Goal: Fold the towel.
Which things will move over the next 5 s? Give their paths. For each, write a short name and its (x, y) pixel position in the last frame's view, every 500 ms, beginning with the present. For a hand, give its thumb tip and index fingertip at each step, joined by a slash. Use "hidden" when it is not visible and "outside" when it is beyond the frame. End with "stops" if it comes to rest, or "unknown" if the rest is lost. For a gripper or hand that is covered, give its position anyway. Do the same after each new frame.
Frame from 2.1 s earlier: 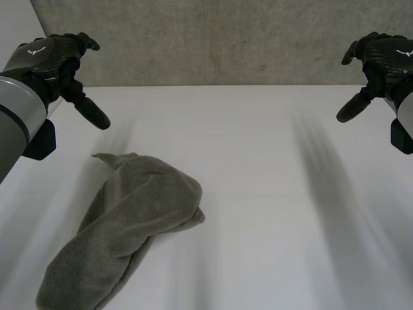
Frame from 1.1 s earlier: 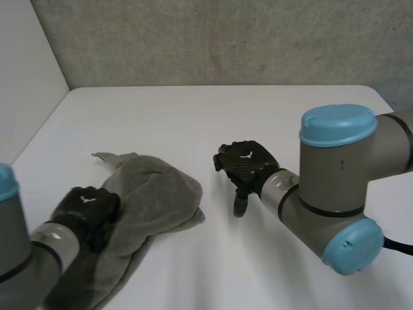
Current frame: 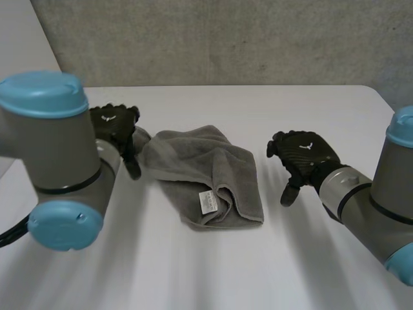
gray towel: (202, 174) (202, 174) (201, 174) (198, 175) (195, 176) (190, 179) (186, 181) (184, 180) (184, 180) (184, 178) (184, 175)
left hand: (137, 177)/(137, 116) (165, 194)/(181, 143) (180, 184)/(193, 154) (176, 154)/(189, 123) (165, 145)/(175, 113) (147, 153)/(156, 115) (127, 200)/(136, 143) (150, 236)/(165, 180) (163, 248)/(181, 195) (168, 235)/(183, 189) (173, 221)/(185, 183)
right hand: (285, 203)/(269, 156) (260, 232)/(248, 188) (253, 216)/(246, 192) (253, 209)/(247, 185) (251, 208)/(244, 186) (254, 213)/(246, 193) (261, 225)/(252, 197) (268, 227)/(259, 200) (267, 229)/(258, 201) (267, 230)/(258, 202) (267, 232)/(257, 204)

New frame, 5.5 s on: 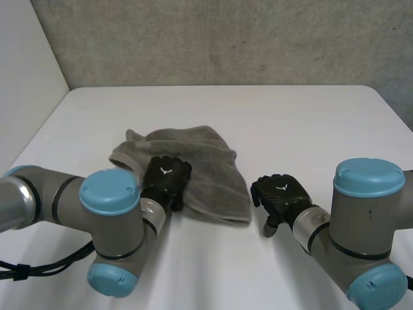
gray towel: (184, 173) (183, 153) (198, 125) (202, 186) (198, 190) (174, 126) (179, 109) (196, 144) (201, 167) (201, 167) (205, 138)
left hand: (178, 208)/(188, 177) (169, 159)/(176, 125) (175, 95)/(172, 66) (166, 190)/(169, 162) (152, 201)/(157, 174) (144, 95)/(147, 60) (161, 60)/(164, 27) (162, 129)/(166, 106) (156, 177)/(161, 159) (161, 173)/(166, 155) (151, 121)/(156, 103)
right hand: (267, 234)/(257, 205) (268, 223)/(259, 193) (277, 213)/(270, 182) (267, 209)/(258, 177) (239, 209)/(227, 190) (234, 83)/(225, 66) (267, 130)/(256, 94) (288, 195)/(269, 150) (267, 208)/(249, 172) (235, 203)/(225, 183) (258, 103)/(251, 84)

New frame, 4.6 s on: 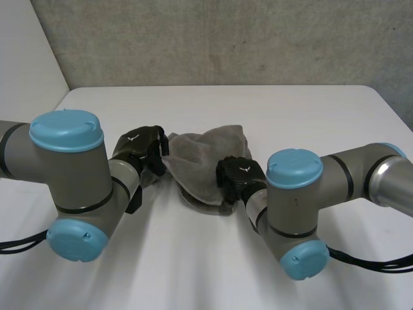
gray towel: (201, 167) (206, 130) (225, 127) (198, 132) (179, 165) (178, 173) (177, 174) (177, 174) (176, 174) (185, 116) (194, 57)
left hand: (162, 172)/(166, 154) (148, 108)/(153, 90) (133, 42)/(138, 17) (119, 75)/(124, 55) (84, 155)/(91, 136) (71, 172)/(78, 154) (69, 175)/(74, 157) (68, 176)/(72, 159) (69, 178)/(74, 161) outside outside
right hand: (228, 202)/(221, 185) (266, 79)/(259, 59) (279, 38)/(266, 25) (253, 84)/(238, 71) (219, 221)/(187, 191) (253, 189)/(228, 148) (257, 175)/(239, 135) (251, 176)/(237, 141) (246, 160)/(236, 142) outside outside

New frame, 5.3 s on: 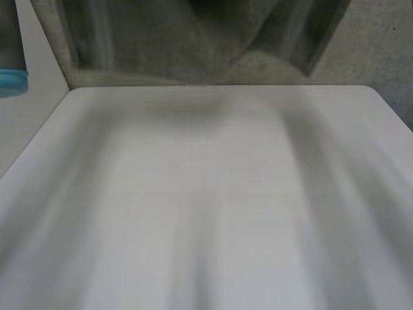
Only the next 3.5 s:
gray towel: (200, 23) (208, 146) (206, 157) (206, 156) (207, 153) (213, 158) (221, 169) (227, 179)
left hand: outside (105, 148)/(109, 130) (99, 178)/(105, 161) (93, 175)/(99, 158) (78, 169)/(84, 150) (82, 168)/(88, 141) (104, 171)/(108, 132) (121, 172)/(125, 125)
right hand: outside (318, 150)/(303, 128) (321, 195)/(308, 169) (319, 192)/(302, 163) (343, 179)/(327, 152) (352, 170)/(338, 144) (339, 169)/(326, 139) (329, 168)/(316, 134)

